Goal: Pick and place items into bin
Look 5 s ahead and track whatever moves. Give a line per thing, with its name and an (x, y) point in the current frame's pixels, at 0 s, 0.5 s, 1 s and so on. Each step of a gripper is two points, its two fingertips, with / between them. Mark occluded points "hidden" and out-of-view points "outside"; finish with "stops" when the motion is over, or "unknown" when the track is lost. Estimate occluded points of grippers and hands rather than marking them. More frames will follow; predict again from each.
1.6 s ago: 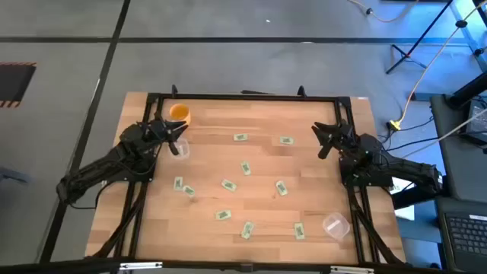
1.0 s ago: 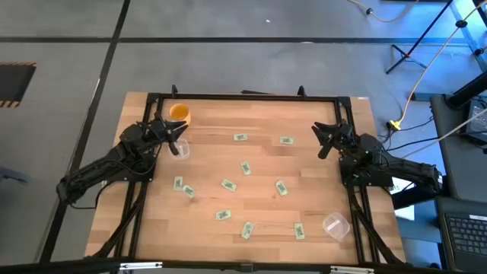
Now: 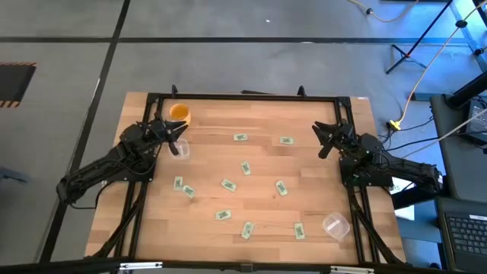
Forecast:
robot's left gripper: (187, 123)/(188, 126) (187, 123)/(188, 126) (187, 123)/(188, 126) (187, 123)/(188, 125) (187, 123)/(188, 126) (186, 122)/(188, 125) (188, 124)/(189, 129) (189, 130)/(190, 137) (199, 154)/(198, 161) (194, 177)/(193, 183) (189, 181)/(188, 186)

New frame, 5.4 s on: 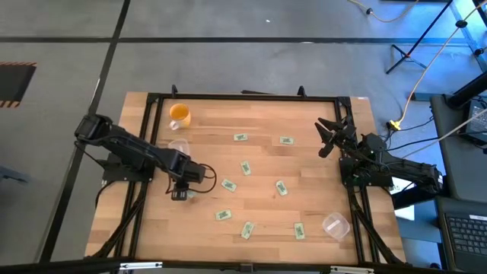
small green packet: (189, 191) (189, 191) (189, 189) (188, 179) (187, 169) hidden hidden hidden hidden hidden hidden
robot's left gripper: (186, 181)/(186, 187) (186, 183)/(185, 187) (185, 185)/(185, 186) (186, 186)/(186, 186) (183, 167)/(183, 167) (176, 146)/(176, 146) (171, 145)/(172, 145) (172, 145)/(173, 147) (173, 150)/(175, 153) (177, 167)/(179, 171) (174, 174)/(177, 178)

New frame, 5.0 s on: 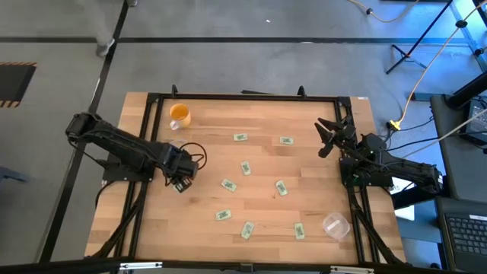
small green packet: (178, 183) (178, 183) hidden hidden hidden (193, 176) hidden hidden hidden hidden hidden
robot's left gripper: (174, 174)/(177, 178) (174, 175)/(177, 179) (175, 177)/(178, 179) (176, 178)/(176, 178) (187, 178)/(187, 178) (193, 155)/(193, 155) (180, 144)/(180, 144) (175, 144)/(175, 144) (173, 148)/(173, 148) (172, 146)/(174, 147) (193, 139)/(195, 141)

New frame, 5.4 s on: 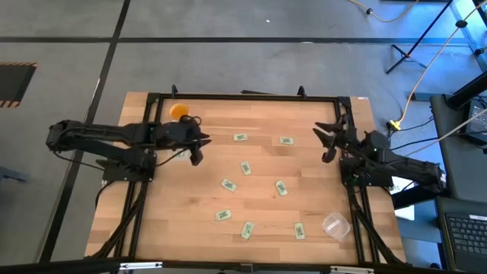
robot's left gripper: (209, 137)/(211, 140) (201, 129)/(202, 133) (195, 120)/(196, 123) (197, 127)/(198, 131) (197, 136)/(197, 140) stops
robot's right gripper: (314, 128)/(316, 123) (301, 128)/(303, 122) (296, 125)/(298, 120) (289, 154)/(289, 149) (284, 180)/(283, 174) (292, 214)/(293, 209) (299, 226)/(300, 220) (300, 228)/(302, 222) (302, 225)/(302, 223) (301, 224)/(301, 224) (319, 218)/(319, 218)

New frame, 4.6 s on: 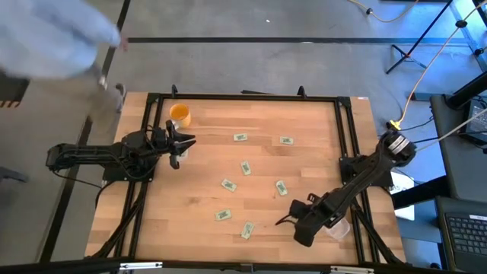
robot's right gripper: (300, 223)/(300, 223) (324, 220)/(324, 220) (340, 222)/(340, 222) (338, 224)/(339, 224) (338, 223)/(342, 220) (333, 215)/(336, 213) (306, 198)/(308, 195) (286, 184)/(286, 179) (278, 187)/(277, 183) stops

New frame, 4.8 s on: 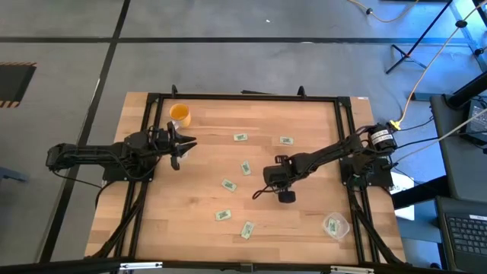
robot's right gripper: (278, 184)/(278, 183) (282, 186)/(282, 186) (314, 212)/(314, 212) (332, 221)/(333, 221) (339, 223)/(339, 223) (337, 224)/(339, 222) (340, 219)/(344, 216) (318, 189)/(321, 186) (307, 151)/(311, 150) (297, 132)/(300, 131) (293, 136)/(297, 135)

